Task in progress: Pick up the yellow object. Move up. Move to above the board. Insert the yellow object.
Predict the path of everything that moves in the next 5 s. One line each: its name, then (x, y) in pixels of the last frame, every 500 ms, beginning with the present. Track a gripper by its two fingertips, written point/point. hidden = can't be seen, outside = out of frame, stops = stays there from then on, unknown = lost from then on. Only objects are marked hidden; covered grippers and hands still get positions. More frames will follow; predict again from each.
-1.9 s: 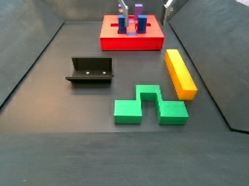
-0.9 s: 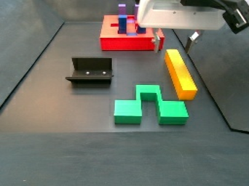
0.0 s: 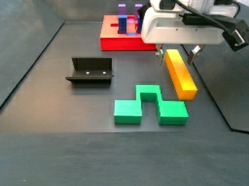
yellow rectangular bar: (180, 73) (180, 73) (180, 73) (180, 72) (179, 70) (182, 61) (187, 48) (192, 34) hidden hidden hidden
gripper: (159, 63)/(187, 64) (161, 68)/(188, 69) (161, 71)/(188, 71) (169, 71)/(181, 71) (171, 68)/(182, 68) (170, 67)/(182, 67) (171, 65)/(182, 65) (178, 38)/(192, 38) outside outside outside

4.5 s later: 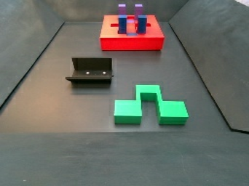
yellow rectangular bar: hidden hidden hidden hidden (118, 0) (124, 2) (126, 2) (128, 4) (131, 6) (133, 7) (133, 7)
gripper: outside outside outside outside outside outside outside (123, 1)/(132, 1) (126, 1)/(136, 1) (127, 5)/(136, 4) (126, 5)/(136, 5)

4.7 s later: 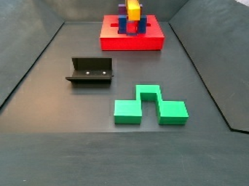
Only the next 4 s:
yellow rectangular bar: (133, 7) (133, 7) (133, 7) (131, 8) (131, 9) (131, 14) (131, 16) (131, 19) (131, 21)
gripper: (126, 5)/(136, 4) (127, 6)/(136, 5) (127, 5)/(136, 5) (125, 6)/(135, 6) (125, 9)/(135, 8) (126, 13)/(135, 13) (125, 16)/(135, 15) (126, 19)/(135, 18) (125, 21)/(134, 20)

